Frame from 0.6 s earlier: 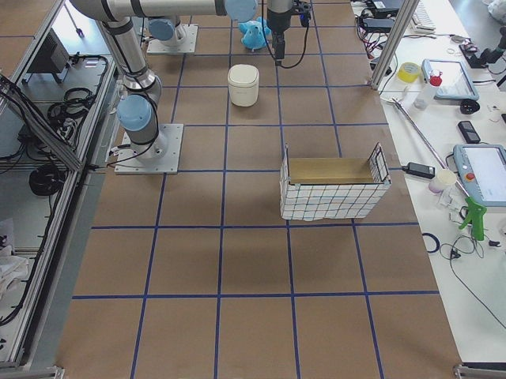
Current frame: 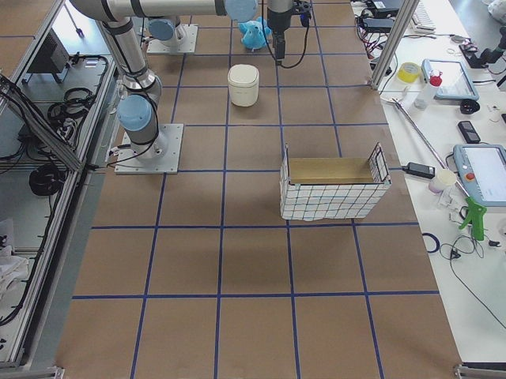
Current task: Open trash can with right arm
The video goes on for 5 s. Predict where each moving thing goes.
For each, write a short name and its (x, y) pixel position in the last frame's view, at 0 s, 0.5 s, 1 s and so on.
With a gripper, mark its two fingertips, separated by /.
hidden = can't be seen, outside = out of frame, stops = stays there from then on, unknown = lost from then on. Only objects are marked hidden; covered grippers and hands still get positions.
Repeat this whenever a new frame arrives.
black robot gripper: (279, 65)/(279, 63) (279, 64)/(279, 63) (279, 64)/(279, 63) (276, 62)/(276, 61) (265, 55)/(265, 54) (255, 48)/(255, 47) (248, 56)/(248, 54) (242, 68)/(242, 66) (240, 75)/(240, 73) (241, 77)/(241, 76) (240, 79)/(240, 77)

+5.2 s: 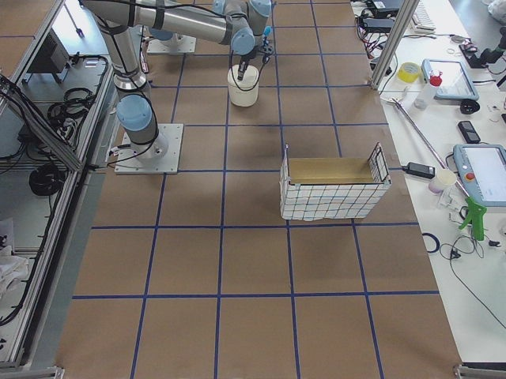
cream trash can lid: (244, 73) (244, 70) (244, 66) (244, 62) stops
black robot gripper: (240, 80)/(240, 78) (242, 70)/(242, 69) (252, 65)/(252, 63) (263, 59)/(263, 58) (273, 59)/(273, 57) (280, 63)/(280, 62) stops

